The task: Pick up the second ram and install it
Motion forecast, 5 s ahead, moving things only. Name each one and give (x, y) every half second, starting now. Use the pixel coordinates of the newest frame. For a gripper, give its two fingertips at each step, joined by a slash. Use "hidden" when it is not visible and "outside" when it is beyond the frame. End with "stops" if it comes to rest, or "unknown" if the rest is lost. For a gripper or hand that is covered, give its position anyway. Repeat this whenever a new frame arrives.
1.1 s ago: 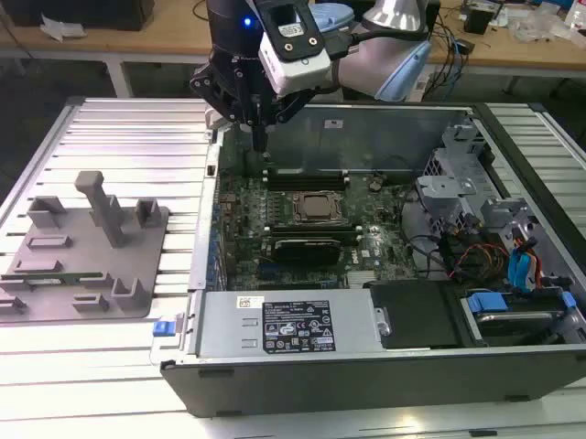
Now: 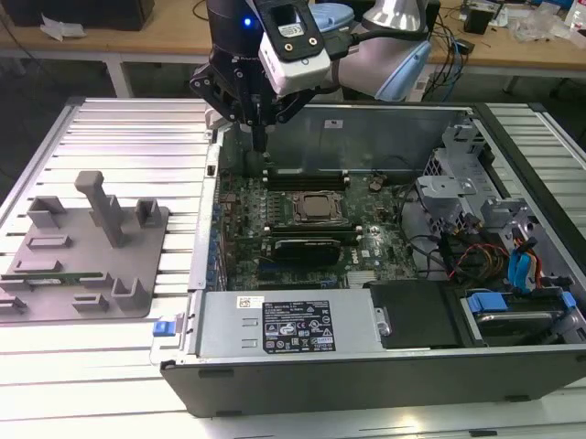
gripper: (258, 161)/(258, 161) (255, 161)/(255, 161) (249, 161)/(249, 161) (245, 161)/(245, 161) (242, 161)/(242, 161) (241, 161)/(241, 161) (239, 161)/(239, 161) (235, 161)/(235, 161) (230, 161)/(230, 161) (220, 162)/(220, 162) (210, 162)/(210, 162)

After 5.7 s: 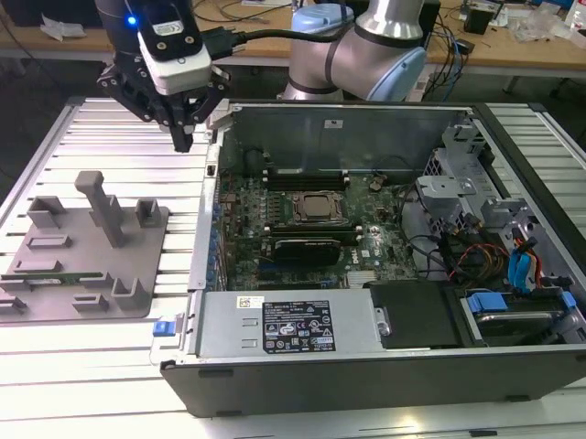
gripper: (190, 163)/(190, 163) (170, 163)/(170, 163) (155, 163)/(155, 163) (136, 164)/(136, 164) (121, 164)/(121, 164) (101, 168)/(101, 168) (87, 173)/(87, 173) (72, 178)/(72, 178) (63, 182)/(63, 182) (55, 185)/(55, 185) (51, 194)/(51, 194)

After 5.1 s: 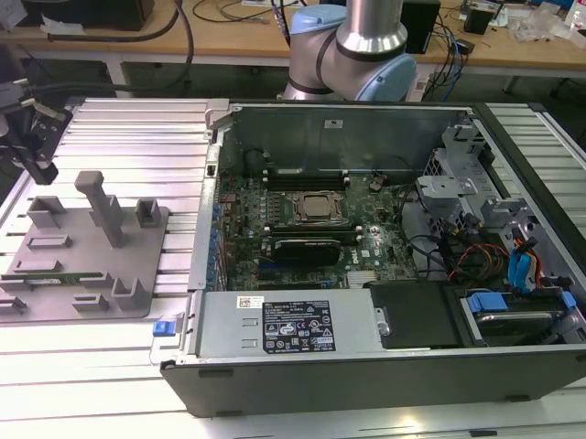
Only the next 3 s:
gripper: (50, 195)/(50, 195) (47, 200)/(47, 200) (43, 202)/(43, 202) (41, 204)/(41, 204) (39, 207)/(39, 207) (34, 216)/(34, 216) (25, 233)/(25, 233)

